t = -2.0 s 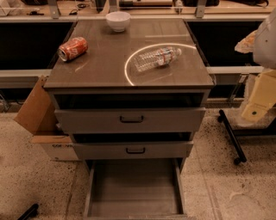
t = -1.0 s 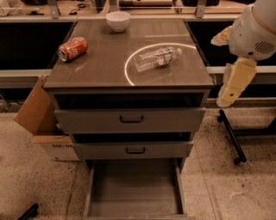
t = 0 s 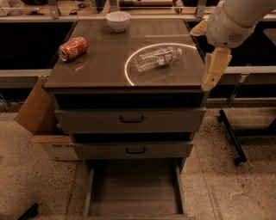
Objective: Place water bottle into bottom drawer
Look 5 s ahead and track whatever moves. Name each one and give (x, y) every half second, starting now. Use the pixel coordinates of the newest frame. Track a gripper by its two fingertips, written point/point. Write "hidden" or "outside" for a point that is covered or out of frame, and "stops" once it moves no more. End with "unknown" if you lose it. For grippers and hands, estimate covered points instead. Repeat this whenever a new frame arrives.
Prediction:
clear plastic water bottle: (157, 59) (157, 59) (157, 59) (157, 59) (157, 59) (159, 63) (160, 63) (163, 64) (171, 64) (185, 73) (186, 79)
robot gripper with yellow fingers: (191, 33)/(206, 89) (176, 34)/(191, 81) (165, 35)/(178, 78) (162, 37)/(171, 78) (156, 38)/(165, 77) (154, 50)/(160, 74) (154, 54)/(157, 71) (158, 54)/(161, 71) (166, 54)/(169, 72) (179, 61)/(182, 81) (179, 67)/(182, 88)

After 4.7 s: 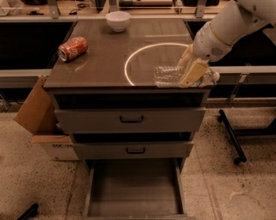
clear plastic water bottle: (185, 77) (186, 80) (191, 92) (194, 113) (188, 142) (187, 145) (185, 158) (180, 168) (176, 175) (171, 180) (166, 183)
robot gripper with yellow fingers: (179, 65)/(182, 86) (180, 69)/(182, 89) (184, 81)/(185, 101) (187, 103)/(186, 122) (182, 134)/(181, 150) (181, 137)/(180, 153) (180, 148)/(177, 164) (176, 159)/(174, 174) (172, 166)/(170, 180) (168, 172)/(165, 185) (164, 176)/(161, 188)

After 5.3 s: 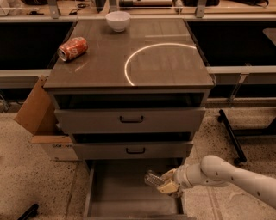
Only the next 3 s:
clear plastic water bottle: (163, 184) (160, 187) (154, 190) (151, 190) (148, 190) (146, 189) (144, 187)
robot gripper with yellow fingers: (161, 178)/(159, 189) (158, 180)/(155, 192) (153, 184)/(149, 195) (150, 184)/(146, 194) (147, 184)/(143, 193) (150, 179)/(142, 195) (154, 174)/(141, 196)

